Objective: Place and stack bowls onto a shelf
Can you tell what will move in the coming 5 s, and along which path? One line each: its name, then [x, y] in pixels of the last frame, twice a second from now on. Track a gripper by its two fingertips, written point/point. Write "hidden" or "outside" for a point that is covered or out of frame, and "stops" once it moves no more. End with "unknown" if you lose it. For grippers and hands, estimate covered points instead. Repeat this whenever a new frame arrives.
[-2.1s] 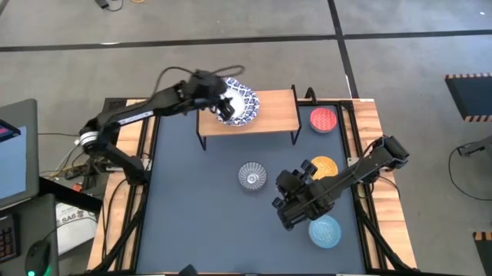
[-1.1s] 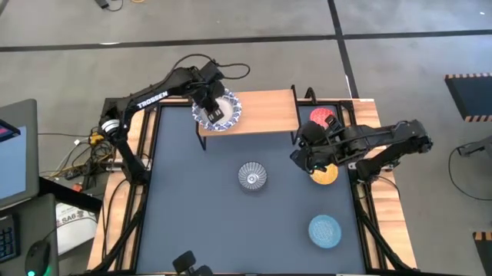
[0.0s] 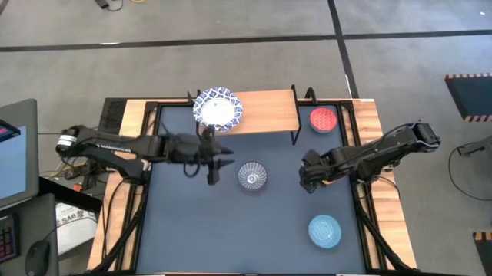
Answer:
yellow bowl: [324, 170] [323, 169] [323, 169] [322, 169] [314, 170] [295, 156] [278, 126] [274, 109] stops
robot's left gripper: [234, 152]/[235, 159] [240, 168]/[242, 176] [245, 178]/[247, 186] [241, 173]/[243, 181] [243, 175]/[244, 183] [243, 177]/[244, 185] [243, 177]/[244, 185] [240, 173]/[242, 181] [241, 169]/[242, 176] [233, 168]/[235, 175] [231, 170]/[234, 176]
robot's right gripper: [311, 175]/[317, 169] [312, 185]/[315, 179] [315, 187]/[319, 181] [318, 185]/[322, 179] [314, 184]/[314, 183] [297, 185]/[297, 184] [277, 137]/[277, 136] [277, 122]/[277, 120] [276, 121]/[277, 113] [272, 141]/[274, 134] [276, 166]/[280, 161]

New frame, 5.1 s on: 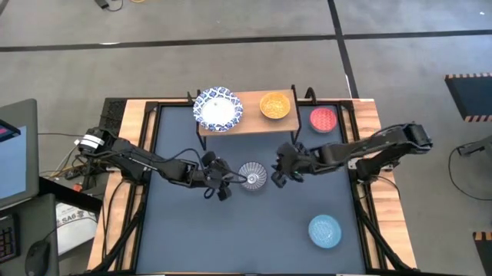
gray striped bowl: [252, 176] [252, 176] [256, 183] [255, 183] [252, 181] [252, 174] [260, 148] [268, 121] [275, 100] [274, 102] [273, 104]
robot's left gripper: [232, 170]/[234, 177] [233, 175]/[235, 182] [237, 176]/[239, 182] [247, 169]/[249, 176] [243, 161]/[245, 168] [243, 158]/[243, 159] [251, 117]/[251, 117] [263, 87]/[263, 87] [267, 89]/[267, 90] [265, 90]/[268, 93] [252, 89]/[256, 95]
robot's right gripper: [272, 167]/[276, 162] [262, 175]/[266, 171] [263, 175]/[264, 174] [262, 167]/[262, 166] [259, 167]/[259, 166] [256, 178]/[257, 177] [279, 181]/[281, 177] [288, 178]/[290, 176] [294, 178]/[295, 175] [295, 173]/[296, 171] [313, 138]/[315, 136]

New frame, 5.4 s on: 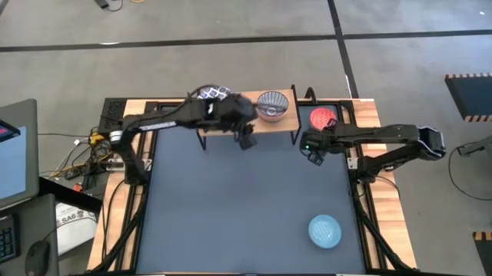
red bowl: [323, 120] [323, 120] [323, 120] [324, 120] [328, 123] [326, 130] [306, 153] [289, 135] [283, 123] [276, 111] [271, 102]
robot's left gripper: [252, 117]/[255, 123] [236, 148]/[238, 154] [224, 153]/[226, 159] [222, 153]/[224, 159] [221, 153]/[223, 159] [221, 153]/[223, 159] [223, 153]/[225, 159] [227, 155]/[229, 161] stops
robot's right gripper: [318, 144]/[323, 136] [315, 139]/[318, 132] [316, 129]/[320, 123] [314, 133]/[319, 128] [318, 132]/[318, 132] [314, 142]/[315, 142] [299, 168]/[299, 167] [284, 153]/[284, 152] [270, 115]/[270, 114] [269, 114]/[270, 110] [271, 113]/[274, 103]

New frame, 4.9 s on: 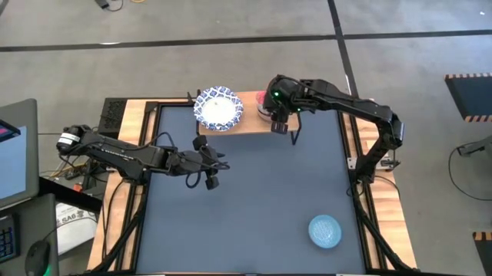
light blue bowl: [324, 232] [324, 232] [324, 232] [324, 232] [323, 231] [316, 230] [294, 217] [284, 183] [278, 144] [273, 104] [271, 97]
robot's right gripper: [270, 114]/[272, 105] [271, 124]/[273, 114] [292, 153]/[295, 144] [319, 206]/[321, 197] [320, 222]/[321, 214] [318, 215]/[319, 214] [297, 207]/[297, 206] [272, 130]/[272, 129] [287, 84]/[288, 84] [282, 88]/[283, 88] [285, 88]/[291, 85]

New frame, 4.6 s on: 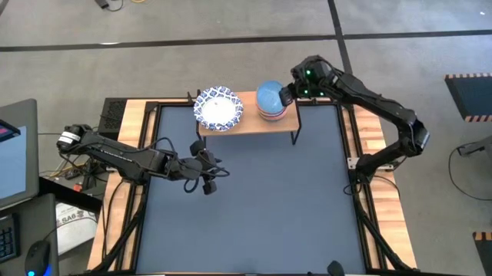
robot's left gripper: [223, 161]/[225, 167] [221, 157]/[224, 163] [207, 163]/[208, 169] [192, 154]/[193, 160] [192, 155]/[193, 161] [193, 156]/[194, 162] [193, 155]/[194, 161] [191, 158]/[191, 164] [192, 165]/[191, 171] stops
robot's right gripper: [282, 90]/[283, 89] [287, 91]/[294, 87] [288, 151]/[289, 144] [298, 166]/[298, 165] [308, 163]/[308, 163] stops

